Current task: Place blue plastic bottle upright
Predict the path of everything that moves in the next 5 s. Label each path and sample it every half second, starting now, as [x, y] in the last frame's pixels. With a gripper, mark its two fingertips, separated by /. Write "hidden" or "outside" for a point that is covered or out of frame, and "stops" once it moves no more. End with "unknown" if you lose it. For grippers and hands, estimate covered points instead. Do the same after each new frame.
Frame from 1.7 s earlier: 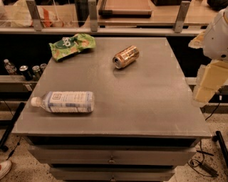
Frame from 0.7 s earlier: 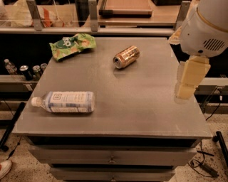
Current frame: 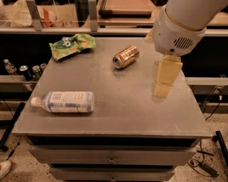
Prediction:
robot gripper with yellow fingers: [157, 101]/[146, 40] [135, 104]/[128, 43] [112, 108]/[111, 47] [92, 110]/[95, 49] [72, 109]/[77, 51] [62, 112]/[75, 59] [56, 115]/[74, 66] [52, 118]/[73, 71] [52, 121]/[70, 74] [53, 121]/[66, 78] [55, 119]/[63, 82]

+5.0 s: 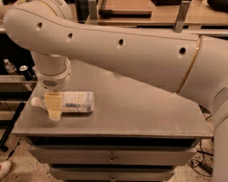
clear plastic bottle with blue and white label: [64, 102] [64, 99] [63, 98] [58, 90] [56, 80] [55, 71] [52, 67] [48, 63] [39, 63] [30, 65] [25, 66]
robot gripper with yellow fingers: [55, 119]/[63, 82] [57, 111]/[62, 88] [56, 108]/[60, 90] [53, 101]/[56, 83] [51, 91]/[54, 73] [48, 81]/[52, 64] [44, 75]/[48, 58] [37, 70]/[43, 54] [27, 69]/[34, 54] [18, 70]/[27, 55] [10, 71]/[20, 55]

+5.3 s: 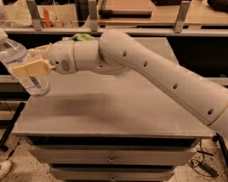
clear plastic bottle with blue and white label: [24, 65] [24, 65] [27, 63] [31, 61] [36, 59] [47, 62] [56, 66] [60, 68] [62, 71] [62, 73] [62, 75]
robot gripper with yellow fingers: [9, 71]/[19, 55] [11, 71]/[21, 55] [15, 70]/[24, 54] [20, 68]/[29, 51] [25, 66]/[33, 49] [37, 69]/[45, 52] [46, 71]/[54, 56] [50, 75]/[58, 58] [52, 78]/[59, 61] [53, 80]/[60, 63] [53, 81]/[60, 64]

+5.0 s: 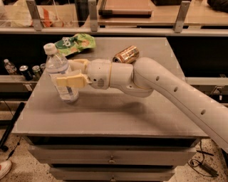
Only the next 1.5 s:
robot gripper with yellow fingers: [53, 81]/[60, 64] [54, 86]/[66, 61] [55, 91]/[71, 58] [56, 94]/[74, 56]

